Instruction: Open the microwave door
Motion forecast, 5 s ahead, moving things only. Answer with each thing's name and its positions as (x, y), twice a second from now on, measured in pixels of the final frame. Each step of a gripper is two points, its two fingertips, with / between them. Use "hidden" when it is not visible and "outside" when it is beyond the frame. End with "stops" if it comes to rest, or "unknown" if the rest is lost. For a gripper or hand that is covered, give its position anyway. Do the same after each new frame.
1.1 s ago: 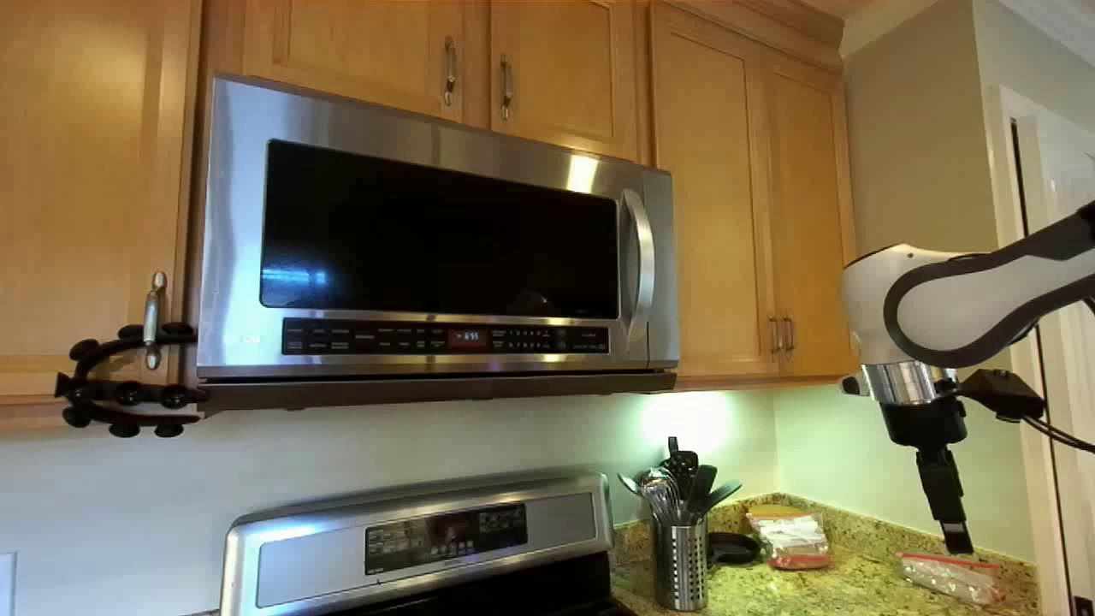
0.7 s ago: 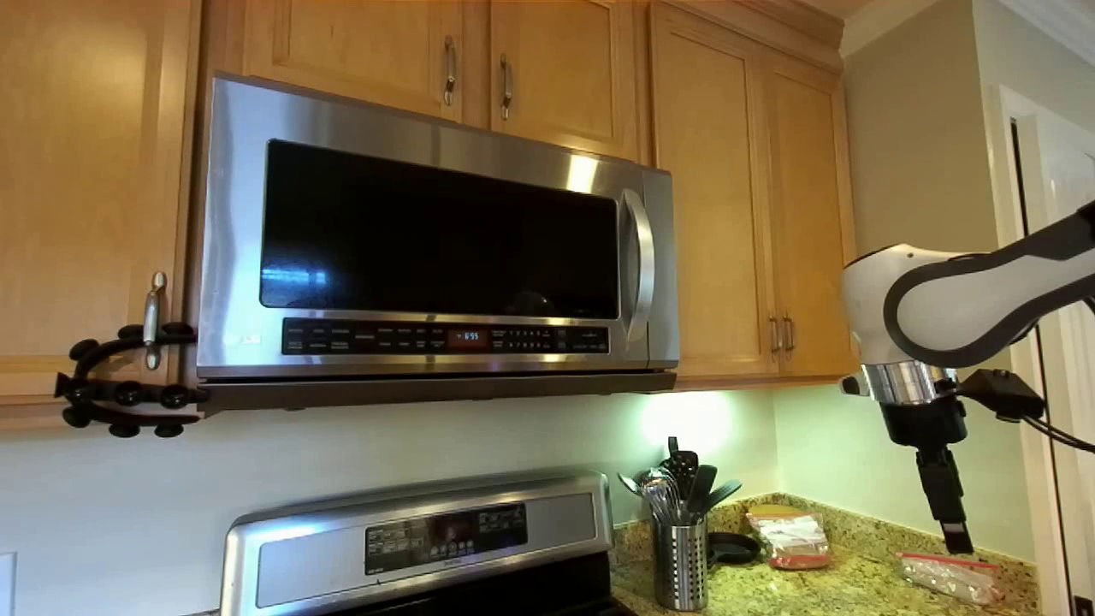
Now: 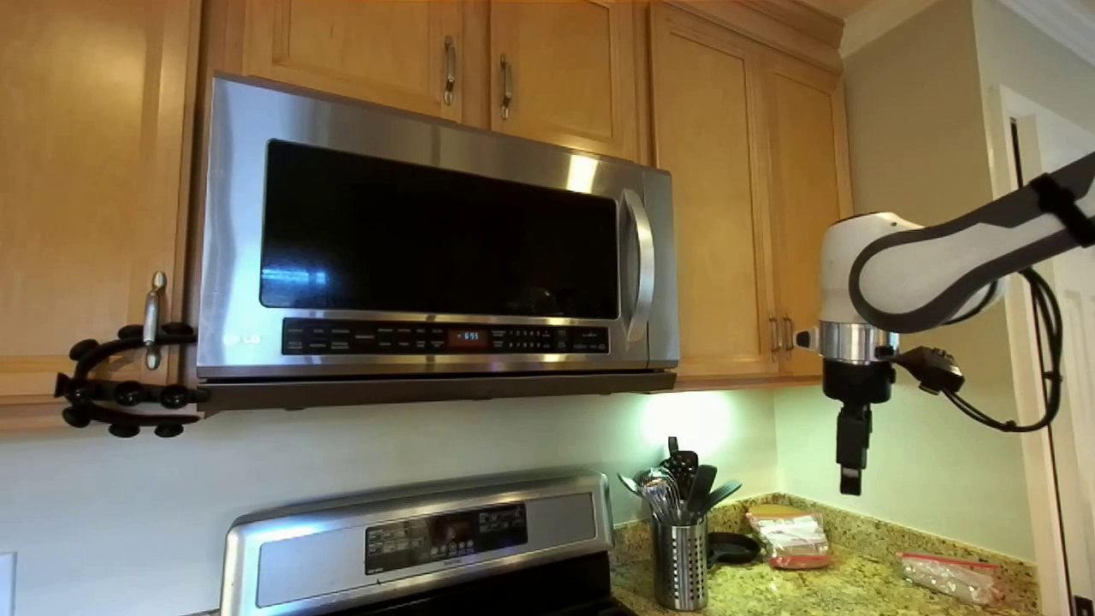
gripper: (857, 467)/(853, 492) (766, 410)/(745, 424) (742, 403)/(720, 417) (708, 376)/(680, 385) (671, 337)/(639, 343) (662, 299)/(627, 303) (652, 281)/(628, 284) (650, 284)/(634, 286) (654, 305)/(638, 306) (633, 341)/(615, 344) (667, 328)/(631, 333)

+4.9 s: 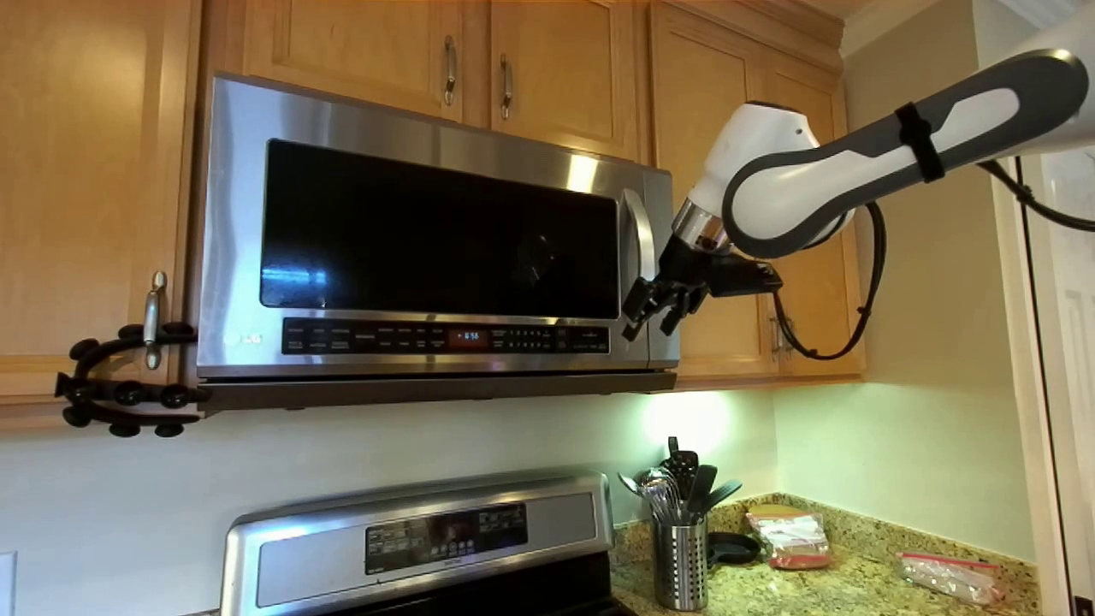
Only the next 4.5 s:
gripper: (663, 333)/(630, 338) (674, 297)/(638, 302) (669, 279)/(637, 285) (648, 275)/(623, 279) (638, 278)/(628, 280) (633, 281)/(629, 282) (631, 283)/(630, 283) (649, 281)/(648, 281) (671, 285)/(658, 286) (706, 334)/(678, 335)

